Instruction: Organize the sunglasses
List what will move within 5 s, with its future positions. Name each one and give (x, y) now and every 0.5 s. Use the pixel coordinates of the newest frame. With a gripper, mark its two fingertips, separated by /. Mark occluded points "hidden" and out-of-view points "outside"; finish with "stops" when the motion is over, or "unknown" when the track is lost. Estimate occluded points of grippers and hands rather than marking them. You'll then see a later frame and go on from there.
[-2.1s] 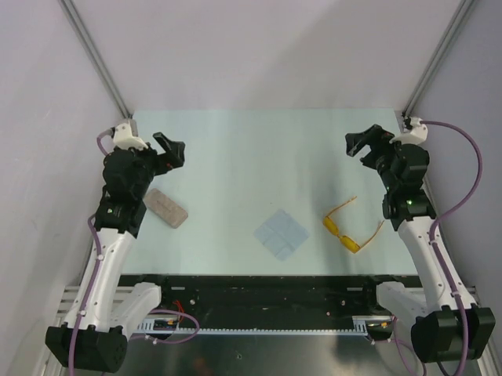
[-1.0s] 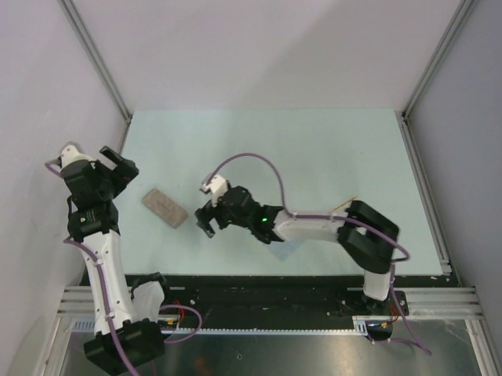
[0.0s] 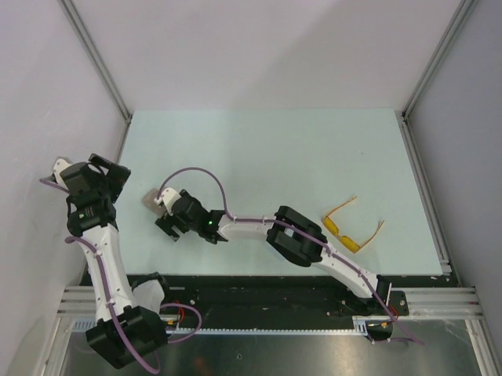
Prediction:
brown glasses case with green lining: (166, 208) (166, 208) (195, 191) (227, 170) (238, 149) (244, 130) (245, 127) (239, 126) (235, 131) (233, 137) (236, 144)
robot's left gripper: (109, 194)/(123, 169) (109, 194)/(123, 168) (115, 190)/(129, 166) (167, 183)/(180, 165) (199, 170)/(211, 163) (220, 141)/(228, 147) (228, 122)/(230, 136) (231, 122)/(228, 145) (236, 119)/(231, 137) (235, 122)/(230, 132) (241, 130)/(236, 144)
robot's right gripper: (169, 228)/(184, 208) (173, 223)/(184, 208) (190, 213)/(202, 199) (234, 179)/(250, 171) (241, 171)/(257, 165) (251, 147)/(266, 139) (255, 146)/(264, 136) (252, 148)/(259, 136) (247, 152)/(254, 140) (244, 156)/(252, 143) (248, 162)/(258, 142)

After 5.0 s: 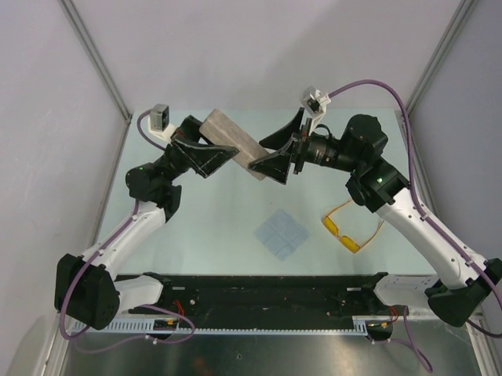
brown glasses case with green lining: (236, 145) (239, 168) (241, 175) (240, 179) (239, 183) (239, 185) (238, 188) (238, 189) (239, 182) (238, 174) (238, 169)
robot's left gripper: (242, 133)/(237, 147) (246, 156)/(242, 171) (248, 165)/(244, 181) (246, 168)/(241, 188) (245, 174)/(239, 197) (245, 174)/(239, 199) (242, 177)/(236, 204) (239, 183)/(232, 211) (235, 180)/(229, 205) (238, 171)/(233, 192) (238, 169)/(234, 190)
robot's right gripper: (250, 163)/(259, 143) (243, 187)/(249, 160) (242, 195)/(245, 176) (245, 199)/(245, 180) (251, 201)/(248, 182) (254, 199)/(251, 182) (256, 199)/(251, 182) (258, 197)/(253, 182) (264, 172)/(264, 172) (252, 182)/(258, 169) (254, 173)/(260, 165)

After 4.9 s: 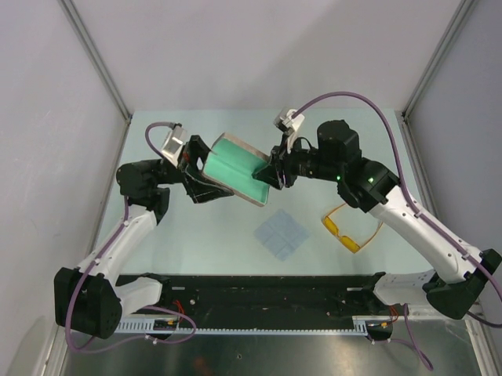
brown glasses case with green lining: (238, 169) (238, 169) (237, 169) (248, 155) (243, 165) (226, 190) stops
robot's left gripper: (238, 169)/(234, 190) (237, 170)/(233, 190) (235, 172)/(231, 191) (195, 145)/(200, 160) (180, 153)/(187, 149) (175, 163)/(186, 156) (177, 167)/(188, 159) (178, 169)/(189, 161) (178, 170)/(189, 161) (187, 171)/(200, 164) (229, 212)/(243, 209)
robot's right gripper: (253, 174)/(259, 166) (260, 167)/(263, 162) (258, 168)/(260, 165) (274, 151)/(277, 147) (260, 162)/(261, 159) (238, 182)/(239, 179) (234, 181)/(234, 178) (230, 190)/(233, 165) (228, 179)/(234, 153) (251, 158)/(269, 143) (288, 180)/(302, 177)

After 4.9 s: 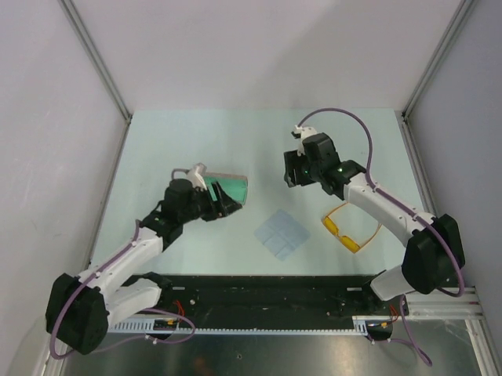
robot's left gripper: (227, 208)/(241, 205) (243, 226)/(252, 225) (269, 205)/(280, 206) (272, 212)/(284, 215) (279, 206)/(287, 209) (280, 207)/(286, 209) (281, 209)/(286, 211) (281, 210)/(285, 211) (281, 210)/(281, 210) (278, 209)/(278, 209) (271, 208)/(271, 208)
robot's right gripper: (285, 178)/(300, 174) (295, 203)/(307, 202) (304, 219)/(311, 221) (304, 231)/(312, 233) (304, 232)/(311, 234) (301, 229)/(307, 231) (300, 228)/(305, 230) (300, 226)/(303, 227) (302, 227)/(302, 227) (304, 225)/(304, 225) (300, 215)/(300, 215)

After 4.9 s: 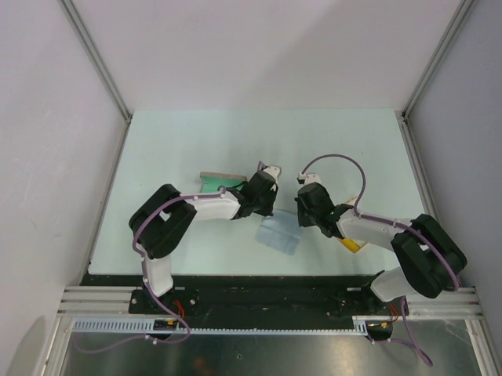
robot's left gripper: (272, 208)/(272, 208) (270, 204)/(270, 204) (270, 204)/(270, 204) (269, 207)/(269, 207) (269, 205)/(269, 205) (267, 210)/(267, 210) (268, 210)/(268, 210) (268, 215)/(268, 215) (267, 218)/(267, 218) (268, 221)/(268, 221) (267, 224)/(267, 224)
robot's right gripper: (300, 216)/(300, 216) (296, 209)/(296, 209) (295, 211)/(295, 211) (296, 213)/(296, 213) (293, 219)/(293, 219) (293, 221)/(293, 221) (292, 225)/(292, 225) (291, 226)/(291, 226) (291, 229)/(291, 229) stops

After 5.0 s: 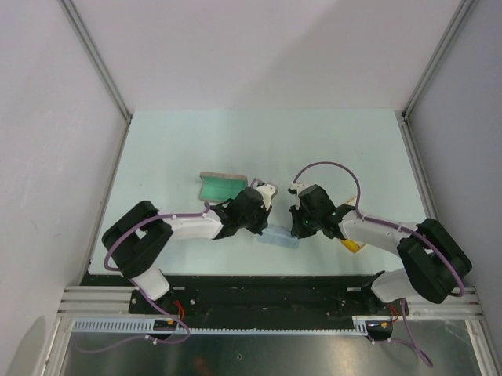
robot's left gripper: (267, 224)/(267, 224) (267, 223)/(267, 223) (265, 227)/(266, 227) (261, 220)/(267, 223) (262, 219)/(268, 222) (262, 222)/(269, 225) (264, 223)/(270, 226) (265, 219)/(271, 222) (263, 214)/(271, 217) (266, 218)/(269, 219) (274, 220)/(276, 221)
robot's right gripper: (292, 233)/(292, 233) (292, 233)/(292, 233) (289, 234)/(294, 233) (288, 231)/(295, 228) (287, 234)/(291, 233) (290, 230)/(294, 229) (292, 231)/(298, 230) (293, 226)/(299, 226) (289, 222)/(295, 221) (286, 228)/(286, 227) (280, 225)/(280, 225)

